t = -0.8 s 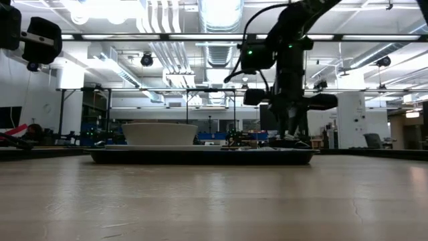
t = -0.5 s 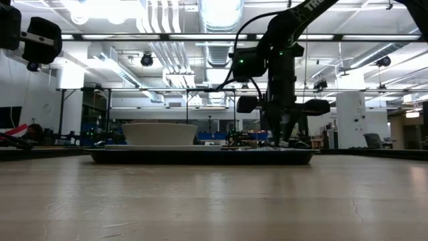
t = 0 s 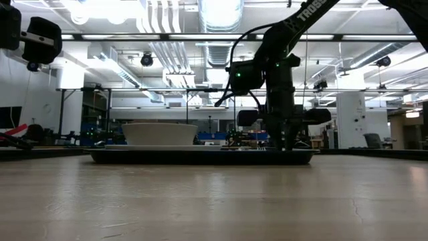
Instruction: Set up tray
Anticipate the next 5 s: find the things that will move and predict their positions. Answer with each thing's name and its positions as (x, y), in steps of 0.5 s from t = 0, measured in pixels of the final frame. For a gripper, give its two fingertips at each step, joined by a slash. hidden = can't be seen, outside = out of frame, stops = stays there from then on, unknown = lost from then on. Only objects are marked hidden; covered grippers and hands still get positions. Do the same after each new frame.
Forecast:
robot's right gripper: (284, 158)/(286, 158) (280, 158)/(290, 158) (271, 151)/(280, 151) (271, 140)/(278, 140) (255, 136)/(260, 136) (191, 96)/(192, 96) (236, 53)/(236, 55) (270, 31)/(269, 32) (306, 23)/(305, 24) (325, 33)/(324, 33) (339, 62)/(336, 61)

